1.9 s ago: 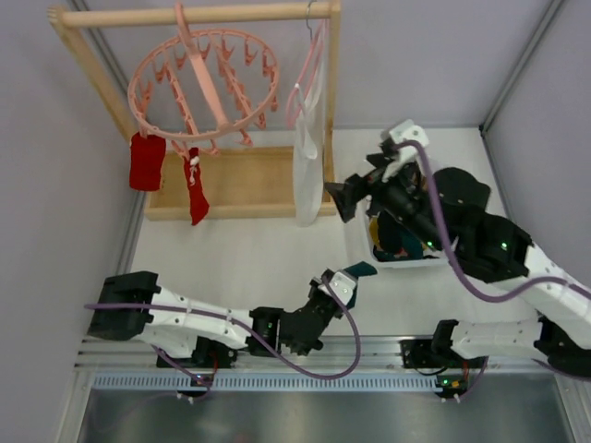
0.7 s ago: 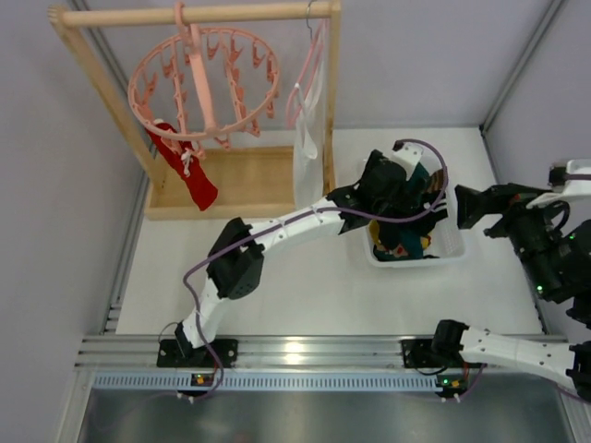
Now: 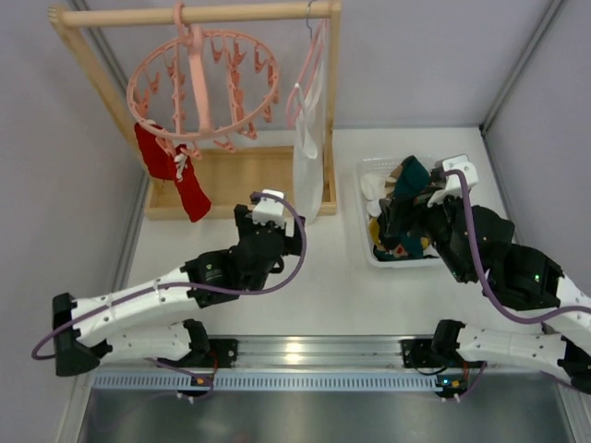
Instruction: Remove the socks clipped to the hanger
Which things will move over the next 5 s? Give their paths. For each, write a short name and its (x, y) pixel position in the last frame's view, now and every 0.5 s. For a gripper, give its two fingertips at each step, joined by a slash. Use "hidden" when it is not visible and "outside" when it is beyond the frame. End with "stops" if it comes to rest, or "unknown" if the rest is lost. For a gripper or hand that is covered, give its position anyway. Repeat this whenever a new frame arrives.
red sock with white pompoms: (190, 187) (194, 180) (186, 180) (190, 181) (196, 182) (211, 181) (240, 173) (256, 182) (261, 187) hidden hidden
red sock with white trim: (156, 152) (158, 152) (160, 149) (163, 149) (166, 151) (172, 152) (180, 170) (203, 174) (211, 168) (214, 166) (194, 175)
robot's left gripper: (262, 216)/(299, 223) (196, 211)/(230, 202) (186, 204)/(217, 194) (190, 199)/(221, 192) (208, 196)/(208, 196) (229, 202)/(229, 202) (260, 201)/(260, 201) (272, 204)/(272, 204) stops
robot's right gripper: (382, 198)/(425, 186) (352, 201)/(393, 187) (337, 207)/(373, 190) (330, 212)/(364, 191) (324, 213)/(357, 192) (308, 209)/(338, 186) (256, 161)/(286, 141) (229, 158)/(254, 141) (229, 152)/(251, 136) (226, 141)/(244, 128) (229, 136)/(235, 132)

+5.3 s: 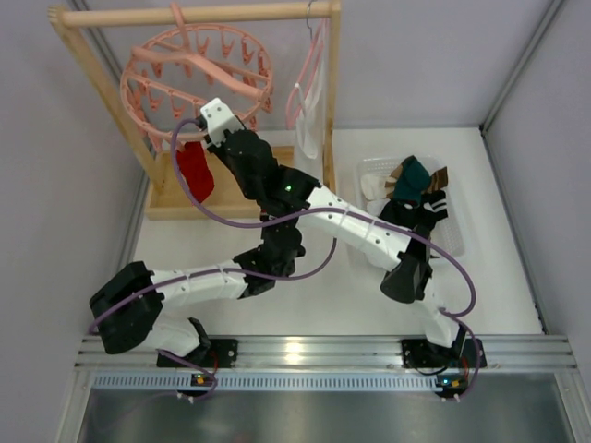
red sock with white pompoms: hidden hidden (316, 242) (376, 231) (401, 184) (387, 185) (378, 186) stops
red sock with white trim: (195, 172) (188, 174) (182, 178) (175, 177) (168, 164) (163, 161) stops
robot's left gripper: (274, 208)/(274, 208) (279, 223)/(279, 223) (314, 249)/(314, 249) (386, 243)/(386, 243) (404, 183)/(405, 184) (381, 177)/(407, 194) (328, 204)/(361, 217) (246, 228)/(280, 228) (184, 223)/(210, 207) (167, 208)/(192, 193) (157, 186)/(181, 173)
robot's right gripper: (226, 139)/(236, 132) (221, 160)/(249, 139) (304, 183)/(343, 157) (419, 196)/(458, 188) (444, 198)/(482, 192) (421, 201)/(461, 193) (404, 203)/(445, 193) (388, 199)/(429, 188) (375, 203)/(415, 188) (367, 207)/(405, 190) (355, 214)/(392, 194)

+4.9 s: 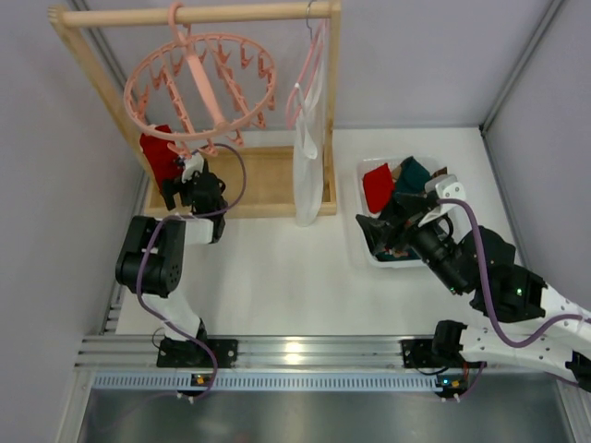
red sock with white trim: (161, 160) (159, 157) (179, 161) (212, 170) (246, 179) (270, 182) (277, 175) (281, 171) hidden hidden hidden
robot's left gripper: (160, 190)/(186, 177) (166, 176)/(166, 175) (194, 179)/(194, 179) (235, 197)/(235, 197) (264, 206)/(265, 206) (282, 207)/(282, 207) (291, 203)/(292, 203) (298, 202)/(298, 202) (300, 204)/(300, 204) (283, 217)/(284, 217) (279, 241)/(279, 241)
robot's right gripper: (358, 213)/(395, 193) (354, 215)/(390, 193) (344, 220)/(379, 196) (351, 214)/(384, 190) (270, 189)/(306, 160) (225, 160)/(252, 141) (234, 153)/(254, 137) (241, 141)/(260, 125) (248, 130)/(253, 126) (233, 148)/(253, 133) (249, 183)/(283, 151)

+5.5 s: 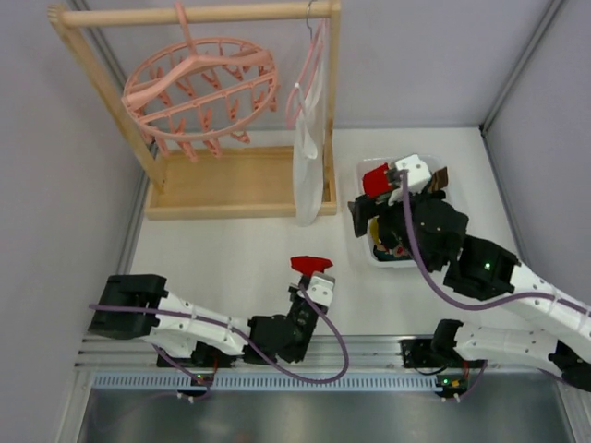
red sock with white trim: (310, 266) (350, 253) (383, 241) (417, 229) stops
robot's left gripper: (323, 264)/(323, 264) (379, 248)/(379, 248) (407, 230)/(407, 230) (401, 215)/(424, 239) (324, 205)/(356, 216) (213, 216)/(247, 209) (168, 230)/(205, 223) (166, 233)/(204, 232) stops
robot's right gripper: (351, 201)/(391, 185) (419, 197)/(465, 198) (455, 198)/(503, 205) (455, 198)/(503, 204) (422, 183)/(467, 185) (418, 198)/(458, 198) (434, 221)/(477, 219) (437, 230)/(480, 227) stops

